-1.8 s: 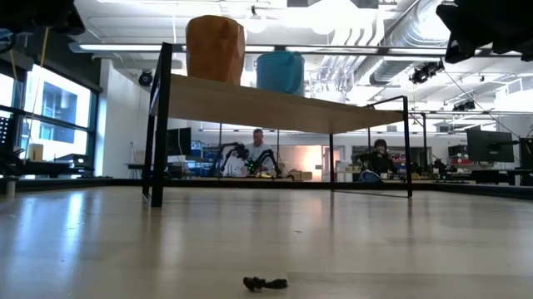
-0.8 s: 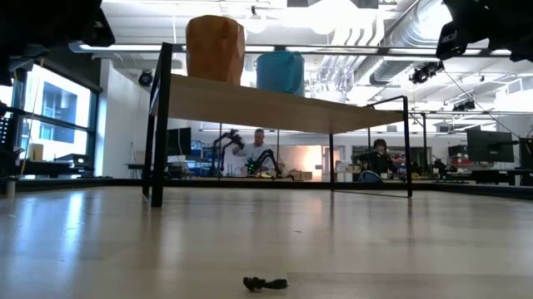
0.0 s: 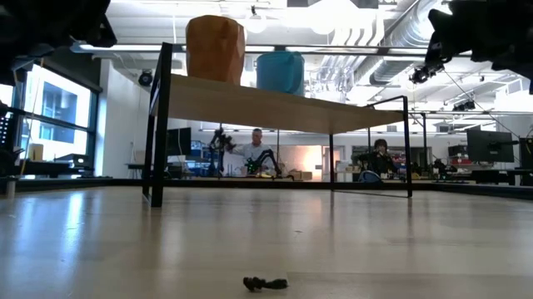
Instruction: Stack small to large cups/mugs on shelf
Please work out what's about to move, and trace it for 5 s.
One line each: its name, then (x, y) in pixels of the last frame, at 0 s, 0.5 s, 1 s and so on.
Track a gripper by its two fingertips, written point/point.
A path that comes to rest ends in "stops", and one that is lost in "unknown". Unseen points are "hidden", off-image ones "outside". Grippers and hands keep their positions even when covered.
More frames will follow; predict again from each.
left gripper: (109, 2)/(106, 0) (111, 6)/(107, 2) (112, 14)/(109, 10) (113, 22)/(111, 17) (111, 9)/(108, 7) (109, 1)/(99, 0) (108, 1)/(87, 0) outside outside outside outside

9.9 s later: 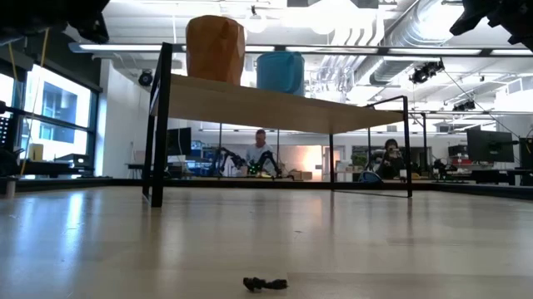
left gripper: outside outside (119, 21)/(103, 9) (123, 47)/(105, 35) (127, 59)/(113, 48) stops
right gripper: outside outside outside outside (451, 1)/(486, 0) (465, 0)/(490, 0) (457, 17)/(479, 14) (444, 39)/(464, 32) (431, 61)/(448, 50) stops

